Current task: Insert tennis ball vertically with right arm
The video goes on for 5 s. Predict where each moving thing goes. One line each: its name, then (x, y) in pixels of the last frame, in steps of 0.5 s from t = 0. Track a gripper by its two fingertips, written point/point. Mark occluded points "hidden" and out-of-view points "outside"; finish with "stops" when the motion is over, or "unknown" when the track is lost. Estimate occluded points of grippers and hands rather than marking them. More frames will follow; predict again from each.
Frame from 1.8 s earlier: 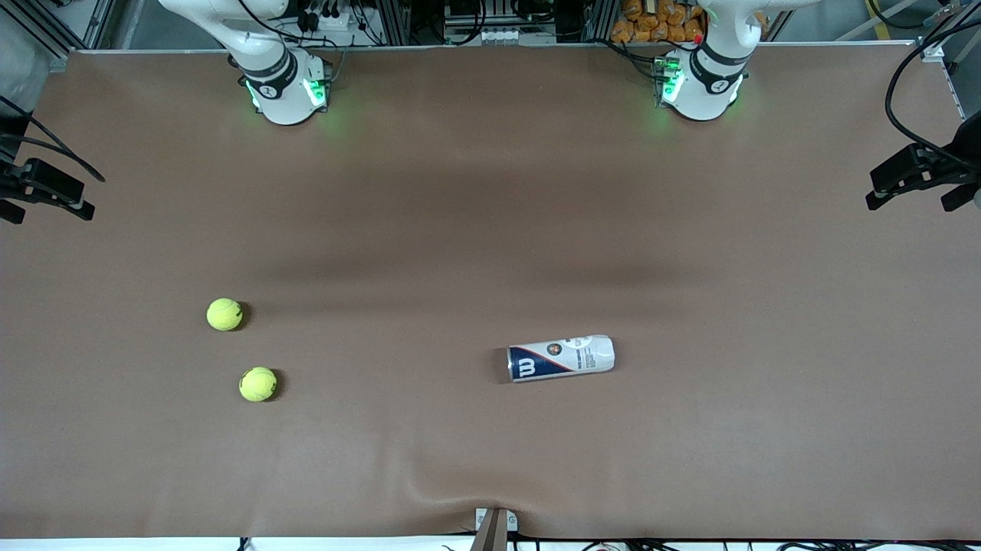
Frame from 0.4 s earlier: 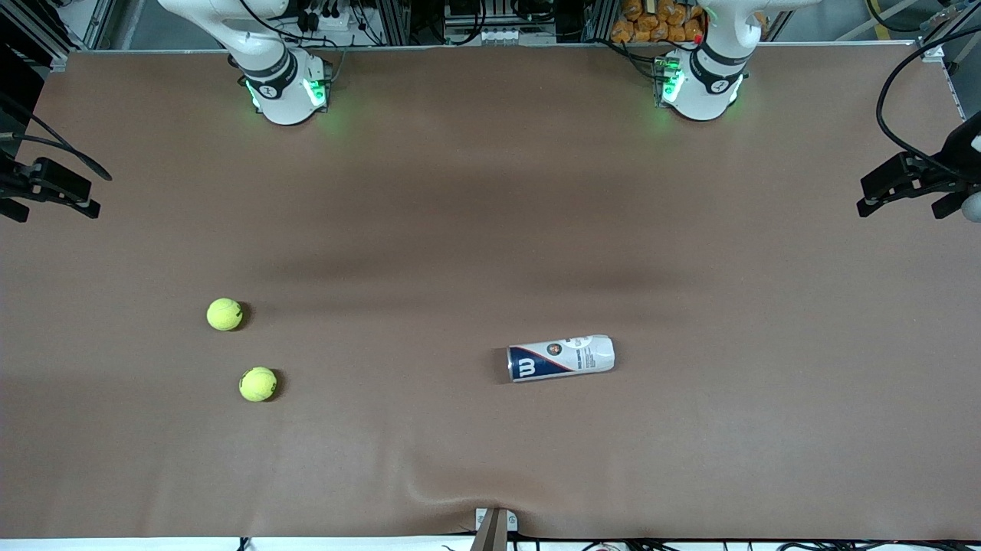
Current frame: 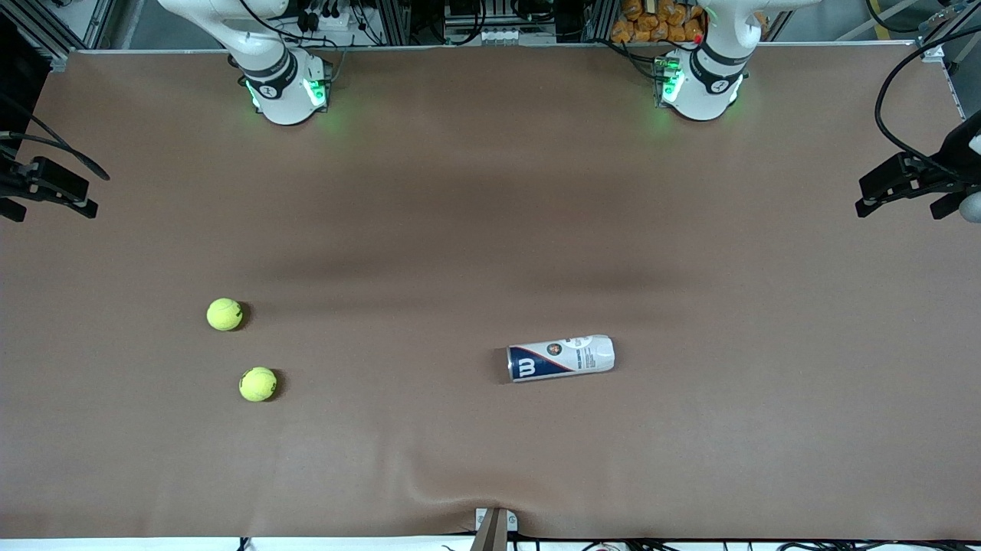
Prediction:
robot's left gripper: (860, 213)/(929, 213) (861, 213)/(929, 213) (837, 222)/(904, 224) (750, 237)/(811, 249) (688, 252)/(741, 281) (622, 275)/(659, 314) (588, 309)/(618, 348) (567, 331)/(593, 368) (542, 331)/(563, 367) (536, 335)/(551, 372) (542, 340)/(553, 376)
robot's right gripper: (26, 215)/(93, 212) (15, 214)/(86, 211) (14, 215)/(86, 211) outside/(67, 210) outside/(58, 209) outside/(55, 203) outside/(58, 199) outside/(53, 199) stops

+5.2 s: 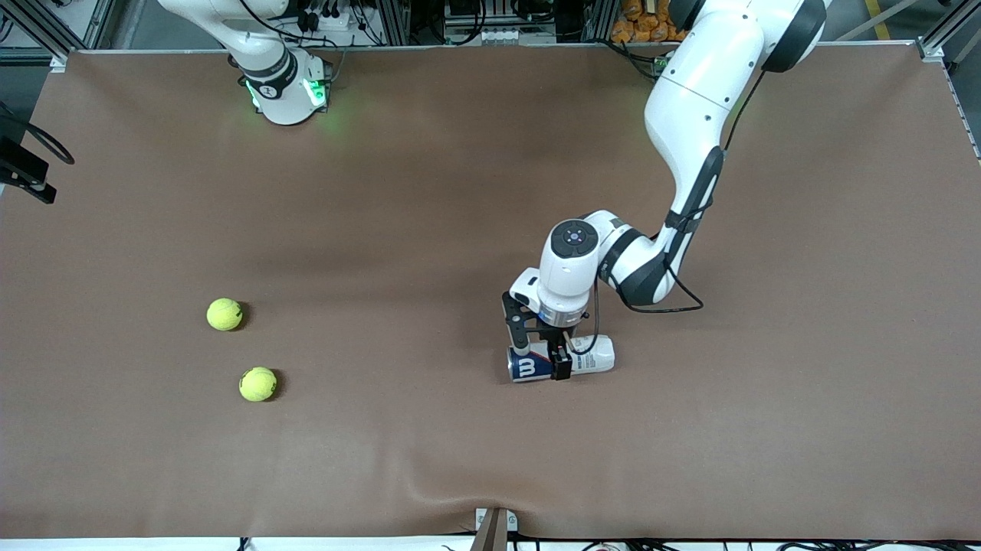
white and blue tennis ball can: (561, 358) (561, 358) (560, 357) (559, 354) (559, 353) (559, 352) (556, 352) (556, 352) (546, 345) (525, 336) (496, 329)
robot's left gripper: (542, 340)/(554, 376) (546, 342)/(561, 379) (547, 340)/(563, 377) (547, 338)/(562, 374) (547, 338)/(562, 374) (546, 341)/(560, 373) (545, 343)/(557, 372) (545, 344)/(557, 372) (537, 337)/(551, 367) (511, 327)/(534, 354) (480, 320)/(513, 341)

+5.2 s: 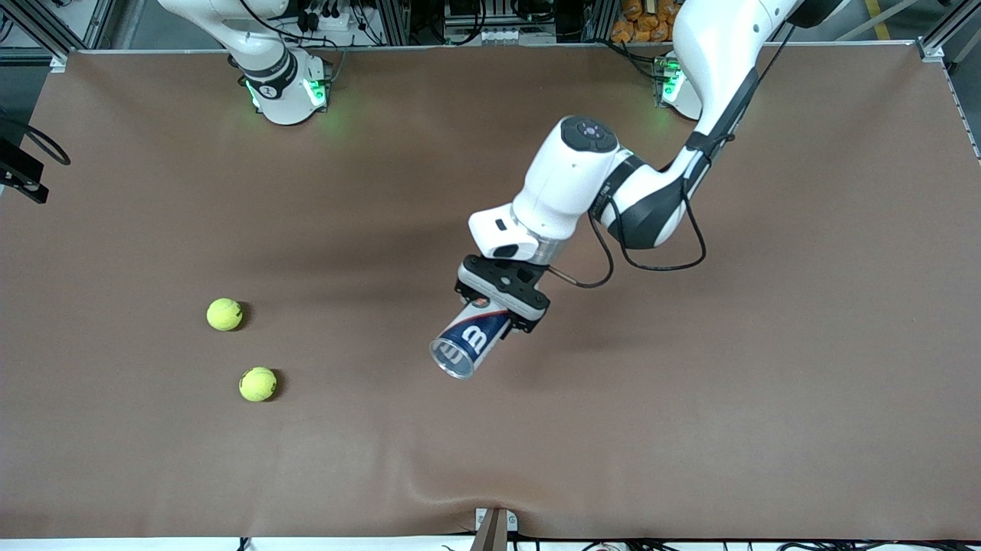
white and blue tennis ball can: (486, 326) (476, 325) (463, 320) (453, 306) stops
robot's left gripper: (464, 316)/(499, 336) (446, 319)/(485, 336) (441, 318)/(480, 331) (426, 305)/(465, 314) (428, 308)/(468, 313) (429, 310)/(469, 313) (438, 320)/(476, 321) stops
robot's right gripper: outside/(42, 197) outside/(40, 197) outside/(40, 197) outside/(41, 197) outside/(41, 197) outside/(46, 197) outside/(66, 196) outside/(70, 194) outside/(73, 194) outside/(75, 193) (0, 200)/(83, 193)

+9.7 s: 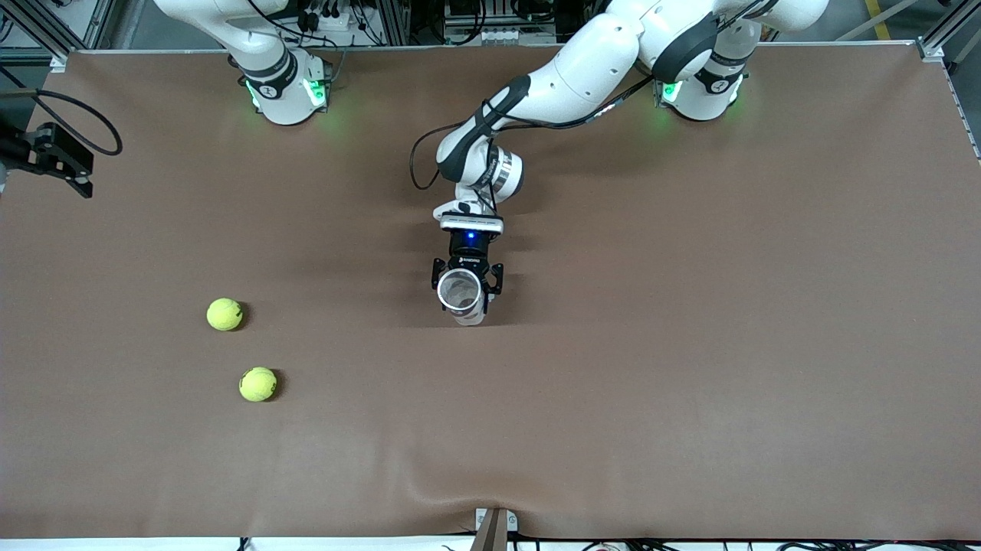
yellow tennis ball: (258, 384) (258, 384) (258, 384) (258, 384) (258, 384) (258, 384) (258, 384) (257, 384) (258, 385) (268, 393) (311, 383)
robot's right gripper: (0, 200)/(86, 192) (6, 195)/(88, 187) (34, 201)/(111, 190) (80, 220)/(148, 207) (175, 289)/(231, 281) (209, 345)/(257, 340) (215, 367)/(260, 365) (228, 378)/(269, 378) (235, 386)/(269, 385) (251, 394)/(279, 393) (294, 383)/(323, 387)

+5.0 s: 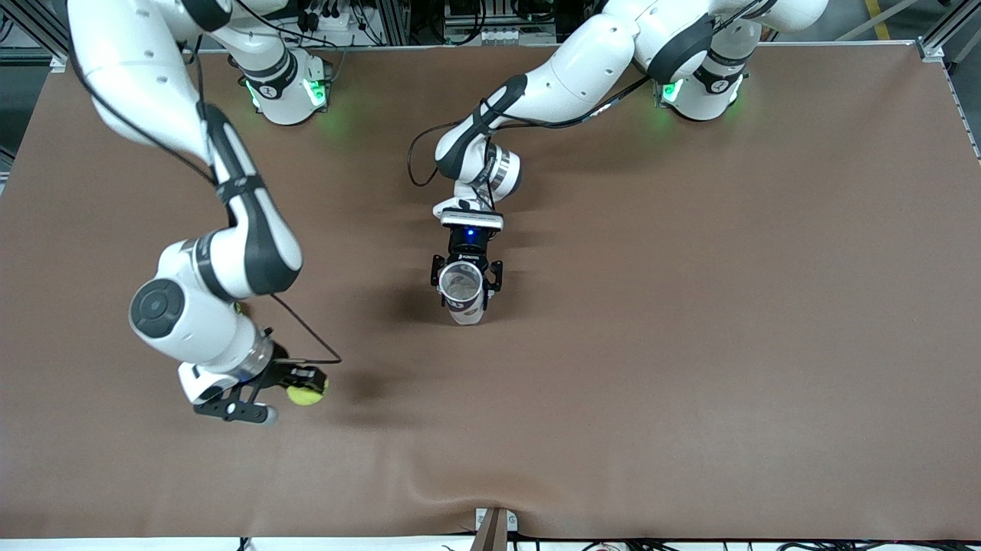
yellow tennis ball: (305, 387) (367, 344) (425, 304) (458, 281) (456, 277) (454, 278) (456, 282) (465, 298) stops
robot's right gripper: (289, 386)/(318, 390) (362, 339)/(391, 348) (417, 292)/(446, 305) (448, 268)/(477, 281) (443, 266)/(472, 279) (441, 268)/(470, 281) (436, 271)/(467, 286) (427, 270)/(468, 291) (274, 284)/(323, 298) (216, 298)/(259, 305) (191, 305)/(235, 308)

